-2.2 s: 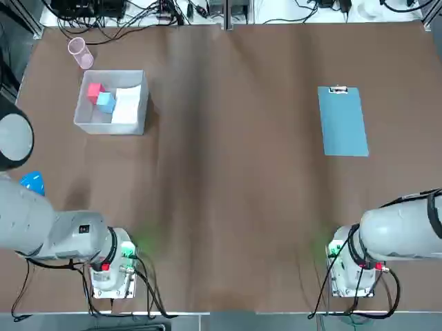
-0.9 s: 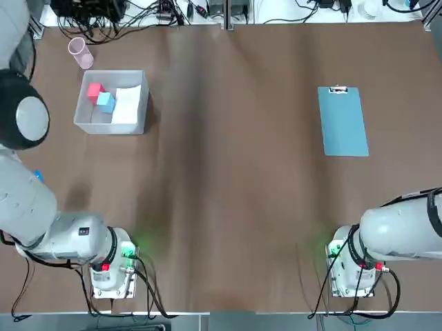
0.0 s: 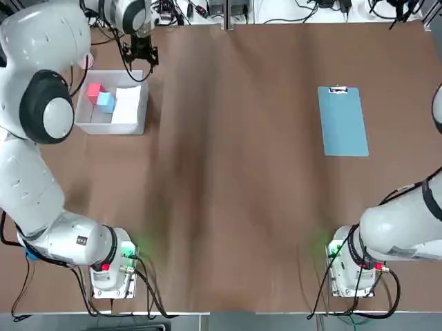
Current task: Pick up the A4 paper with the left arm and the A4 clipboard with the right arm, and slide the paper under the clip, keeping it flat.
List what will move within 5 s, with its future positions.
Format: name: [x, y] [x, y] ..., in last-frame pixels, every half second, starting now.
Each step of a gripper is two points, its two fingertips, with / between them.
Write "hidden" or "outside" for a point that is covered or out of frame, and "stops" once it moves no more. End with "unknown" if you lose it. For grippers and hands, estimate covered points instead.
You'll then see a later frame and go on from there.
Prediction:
white paper sheet: [126, 105] [126, 105] [126, 105] [126, 105] [125, 99] [122, 85] [120, 72] [128, 64] [141, 63] [142, 62] [144, 61]
left gripper: [131, 71]/[151, 73] [134, 86]/[149, 88] [137, 93]/[144, 94] [137, 92]/[141, 93] [133, 80]/[135, 80] [123, 54]/[125, 54] [115, 35]/[118, 35] [120, 31]/[122, 30] [130, 32]/[132, 32] stops
right gripper: [389, 29]/[370, 13] [371, 55]/[359, 36] [355, 75]/[347, 56] [347, 87]/[341, 70] [344, 93]/[338, 77] [342, 94]/[337, 79] [341, 96]/[337, 81] [340, 97]/[337, 83] stops

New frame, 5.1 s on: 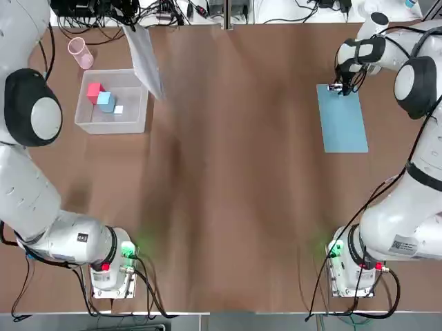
white paper sheet: [144, 61] [141, 59] [139, 58] [138, 56] [138, 54] [137, 52] [135, 50] [130, 49] [136, 52] [141, 55] [144, 57]
light blue clipboard: [342, 118] [345, 118] [347, 116] [348, 102] [350, 88] [335, 72] [309, 60] [281, 68] [262, 83] [243, 99] [237, 105]
left gripper: [133, 32]/[135, 30] [130, 30]/[132, 29] [128, 28]/[130, 27] [127, 26]/[129, 25] [127, 24]/[129, 24] [126, 22]/[128, 22] [124, 20]/[126, 20] [119, 20]/[121, 19] [125, 23]/[127, 22] [131, 26]/[133, 25] [134, 28]/[136, 27]
right gripper: [338, 94]/[336, 86] [338, 93]/[336, 86] [337, 90]/[335, 85] [335, 82]/[333, 77] [333, 73]/[331, 69] [319, 57]/[317, 52] [296, 40]/[294, 35] [269, 47]/[268, 41] [253, 61]/[252, 56] [237, 75]/[236, 70] [232, 79]/[232, 74]

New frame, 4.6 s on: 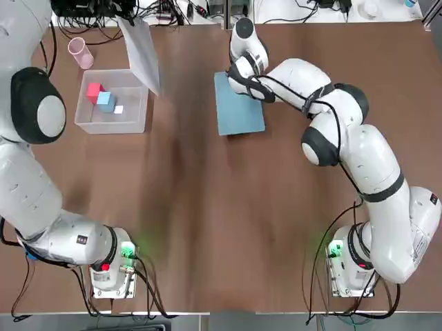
white paper sheet: [142, 55] [145, 57] [147, 59] [147, 60] [148, 61] [149, 60] [152, 57] [160, 53] [176, 49] [195, 56] [214, 72]
light blue clipboard: [239, 102] [236, 105] [233, 109] [232, 112] [232, 116] [233, 115] [233, 113] stops
left gripper: [132, 26]/[134, 26] [134, 28]/[137, 27] [137, 30]/[139, 29] [138, 30]/[140, 30] [139, 30]/[141, 30] [140, 31]/[142, 30] [144, 29]/[146, 28] [152, 27]/[155, 26] [169, 25]/[171, 24] [190, 36]/[191, 34] [210, 53]/[211, 51]
right gripper: [233, 78]/[233, 72] [232, 79]/[231, 74] [231, 80]/[230, 75] [230, 82]/[229, 78] [230, 86]/[230, 81] [232, 86]/[231, 78] [233, 80]/[231, 69] [250, 62]/[247, 49] [290, 26]/[286, 14] outside outside

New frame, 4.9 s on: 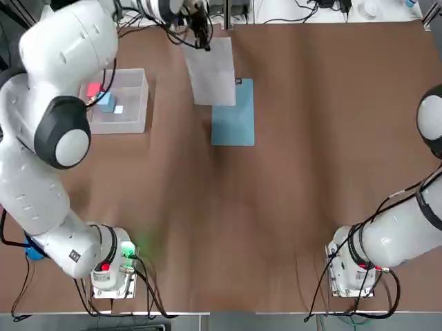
white paper sheet: [211, 71] [225, 75] [229, 81] [230, 83] [228, 69] [226, 53] [234, 63] [235, 77] [236, 85] [237, 94] [236, 99]
left gripper: [207, 51]/[209, 50] [220, 59]/[221, 57] [226, 71]/[227, 69] [228, 76]/[228, 74] [224, 61]/[225, 59] [220, 42]/[220, 40] [231, 61]/[231, 59] [233, 88]/[233, 86] [235, 105]/[236, 103] [239, 114]/[239, 112] [238, 118]/[239, 116]

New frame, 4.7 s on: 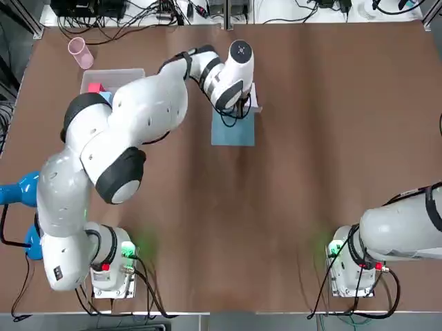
white paper sheet: [237, 98] [235, 100] [233, 102] [232, 102] [232, 101] [232, 101] [232, 102] [232, 110] [231, 117] stops
left gripper: [240, 118]/[240, 116] [238, 119]/[238, 117] [236, 120]/[236, 118] [235, 118]/[236, 116] [236, 116]/[237, 114] [235, 116]/[236, 114] [235, 117]/[236, 112] [234, 114]/[235, 104] [223, 94]/[226, 81] [198, 70]/[205, 54] [167, 51]/[177, 35]

